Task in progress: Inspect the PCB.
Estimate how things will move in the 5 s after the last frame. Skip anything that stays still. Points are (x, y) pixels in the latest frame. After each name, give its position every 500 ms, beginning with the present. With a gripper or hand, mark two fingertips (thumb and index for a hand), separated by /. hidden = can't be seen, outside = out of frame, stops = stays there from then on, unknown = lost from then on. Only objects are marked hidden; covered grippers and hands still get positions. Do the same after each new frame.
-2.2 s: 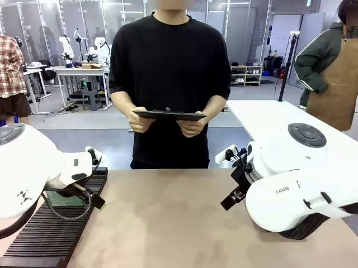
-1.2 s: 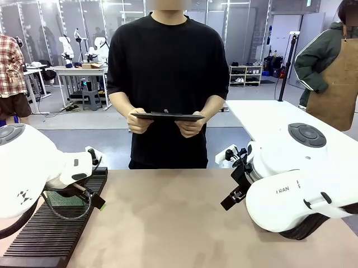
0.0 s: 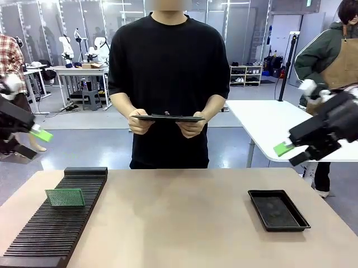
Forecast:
robot's left gripper: (46, 139)/(34, 155) (0, 146)/outside outside outside outside (19, 175)/(11, 160) (18, 179)/(20, 156) (17, 183)/(22, 160) (21, 196)/(38, 174) (37, 200)/(50, 180) (44, 201)/(55, 183)
robot's right gripper: (292, 165)/(278, 153) (323, 166)/(322, 142) (331, 170)/(331, 145) stops

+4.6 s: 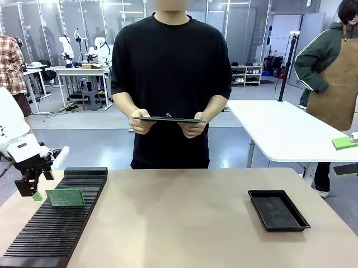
green circuit board: (65, 198) (65, 198) (65, 198) (65, 197) (66, 197) (61, 178) (56, 159) (59, 159) (70, 156) (102, 150) (114, 147)
clipboard with paper: (169, 119) (169, 119) (168, 119) (168, 119) (168, 119) (170, 120) (172, 122) (173, 124) stops
pen: (168, 116) (168, 116) (167, 116) (167, 116) (168, 115) (169, 116) (171, 118) (172, 122) (173, 125) (172, 124) (175, 122)
hand on the left: (149, 114)/(157, 122) (148, 114)/(156, 122) (148, 114)/(156, 122) (148, 114)/(156, 122) (149, 114)/(156, 121) (150, 115)/(156, 122) (151, 117)/(157, 123) (150, 118)/(154, 127) (150, 120)/(152, 130) (150, 119)/(152, 129) (151, 118)/(154, 128)
hand on the right: (195, 116)/(178, 123) (195, 116)/(177, 123) (195, 116)/(177, 123) (195, 116)/(177, 123) (195, 116)/(177, 123) (196, 118)/(179, 124) (197, 120)/(182, 126) (194, 121)/(184, 131) (190, 122)/(186, 135) (189, 121)/(185, 133) (191, 120)/(186, 131)
robot's left gripper: (39, 199)/(51, 180) (45, 202)/(56, 185) (50, 206)/(58, 194) (54, 202)/(56, 199) (55, 200)/(55, 200) (52, 182)/(52, 181) (44, 168)/(45, 167) (45, 169)/(45, 169) (61, 168)/(61, 168) (99, 160)/(99, 160) (113, 158)/(113, 158)

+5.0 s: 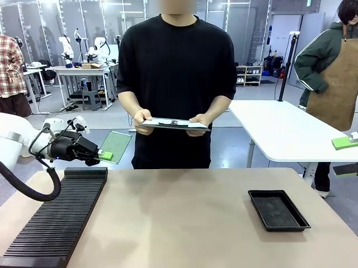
green circuit board: (114, 147) (114, 147) (113, 147) (113, 147) (113, 147) (113, 147) (113, 147) (117, 141) (124, 132) (129, 126) (132, 121)
clipboard with paper: (175, 125) (176, 125) (178, 125) (180, 126) (183, 126) (184, 125) (182, 124) (180, 126) (180, 131) (184, 133) (186, 133)
pen: (175, 122) (176, 123) (178, 124) (180, 125) (183, 126) (185, 124) (184, 122) (182, 125) (181, 132) (184, 134) (186, 134)
hand on the left: (151, 118)/(154, 128) (146, 120)/(151, 128) (142, 121)/(148, 128) (134, 124)/(142, 129) (113, 130)/(124, 132) (110, 135)/(120, 134) (113, 136)/(123, 133) (117, 131)/(122, 131) (124, 124)/(119, 127) (129, 118)/(124, 124) (133, 115)/(127, 121)
hand on the right: (191, 120)/(186, 131) (192, 120)/(189, 132) (194, 121)/(191, 133) (195, 121)/(193, 133) (196, 120)/(194, 133) (194, 118)/(192, 131) (191, 116)/(189, 130) (191, 119)/(189, 132) (195, 124)/(193, 135) (198, 126)/(196, 137) (199, 126)/(198, 137)
robot's left gripper: (113, 158)/(113, 158) (112, 156)/(112, 157) (112, 157)/(112, 157) (112, 157)/(112, 157) (112, 157)/(112, 157) (112, 157)/(112, 157) (112, 157)/(112, 157) (109, 152)/(112, 162) (106, 150)/(112, 163) stops

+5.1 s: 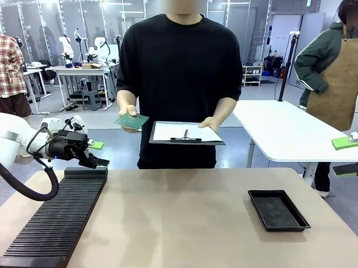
green circuit board: (132, 121) (147, 104) (166, 88) (175, 99) (179, 105) (180, 103) (180, 100) (178, 99) (182, 100) (197, 100) (215, 99)
clipboard with paper: (186, 133) (189, 132) (185, 130) (182, 127) (180, 125) (181, 125) (181, 126) (180, 126) (185, 125) (196, 125) (199, 129)
pen: (186, 134) (189, 133) (185, 131) (183, 127) (181, 124) (181, 125) (181, 125) (180, 125) (186, 125) (197, 124) (201, 128)
hand on the left: (134, 114)/(127, 120) (150, 102)/(159, 110) (156, 83)/(162, 90) (164, 94)/(171, 100) (166, 99)/(175, 106) (164, 97)/(175, 103) (165, 94)/(174, 100) (168, 92)/(173, 97) (175, 91)/(178, 98) (190, 87)/(196, 95) (200, 90)/(203, 97)
hand on the right: (200, 126)/(198, 137) (202, 125)/(200, 136) (200, 124)/(198, 135) (198, 121)/(197, 135) (197, 120)/(195, 133) (198, 120)/(195, 134) (198, 120)/(196, 134) (197, 120)/(195, 134) (199, 120)/(198, 134) (208, 119)/(205, 133) (209, 122)/(207, 135)
robot's left gripper: (104, 148)/(110, 163) (104, 148)/(110, 163) (76, 120)/(81, 140) (23, 114)/(26, 133) outside outside stops

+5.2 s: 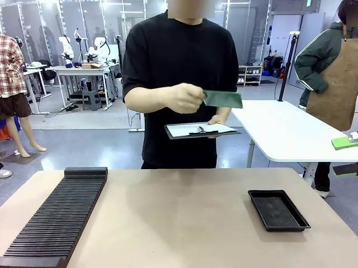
green circuit board: (222, 99) (211, 114) (202, 127) (203, 133) (211, 131) (212, 129) (212, 130) (211, 132) stops
clipboard with paper: (200, 131) (191, 131) (184, 132) (188, 134) (194, 134) (196, 134) stops
pen: (201, 130) (193, 130) (186, 132) (189, 134) (195, 134) (197, 134) stops
hand on the left: (204, 92)/(204, 98) (198, 109)/(197, 117) (194, 123)/(191, 133) (195, 128)/(190, 138) (202, 126)/(198, 136) (204, 125)/(199, 135) (203, 125)/(199, 136) (201, 126)/(197, 137) (201, 128)/(196, 139) (201, 128)/(196, 139) (201, 126)/(199, 141)
hand on the right: (209, 123)/(208, 136) (202, 123)/(200, 137) (197, 124)/(194, 138) (198, 127)/(197, 140) (205, 127)/(204, 140) stops
robot's right gripper: (333, 171)/(332, 145) (333, 171)/(332, 145) (316, 174)/(310, 144) (254, 159)/(245, 124) (224, 156)/(217, 122) (206, 147)/(202, 121) (201, 143)/(199, 125) (199, 136)/(199, 135) stops

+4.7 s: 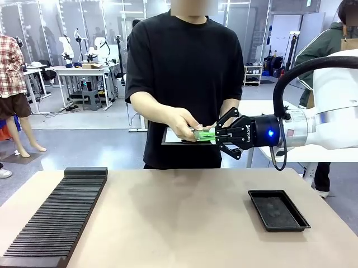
green circuit board: (211, 135) (211, 134) (211, 134) (211, 134) (211, 134) (215, 133) (270, 120) (326, 117) (356, 127) (350, 147) (328, 166)
clipboard with paper: (196, 136) (194, 137) (193, 138) (188, 138) (186, 138) (189, 138) (186, 133) (187, 124) (188, 117) (177, 112) (159, 111)
pen: (197, 136) (195, 137) (193, 138) (189, 139) (187, 139) (188, 139) (183, 131) (171, 114) (161, 95) (153, 83) (141, 82)
hand on the left: (201, 128)/(196, 140) (200, 125)/(201, 141) (200, 122)/(206, 143) (192, 119)/(201, 147) (185, 119)/(195, 149) (182, 124)/(187, 142) (184, 126)/(181, 133) (175, 110)/(173, 115) (158, 84)/(165, 93) (142, 67)/(157, 81) (127, 68)/(144, 81)
hand on the right: (204, 128)/(205, 141) (204, 128)/(204, 141) (204, 127)/(203, 141) (199, 128)/(199, 141) (196, 127)/(197, 141) (199, 127)/(200, 140) (200, 123)/(200, 135) (202, 119)/(201, 128) (204, 114)/(198, 121) (197, 112)/(187, 117) (185, 110)/(173, 116)
robot's right gripper: (199, 137)/(199, 136) (199, 137)/(199, 136) (199, 137)/(199, 136) (199, 137)/(199, 136) (199, 137)/(199, 136) (201, 138)/(201, 137) (258, 127)/(258, 126) (341, 131)/(341, 130) outside (357, 170)/(357, 169) (320, 181)/(320, 181)

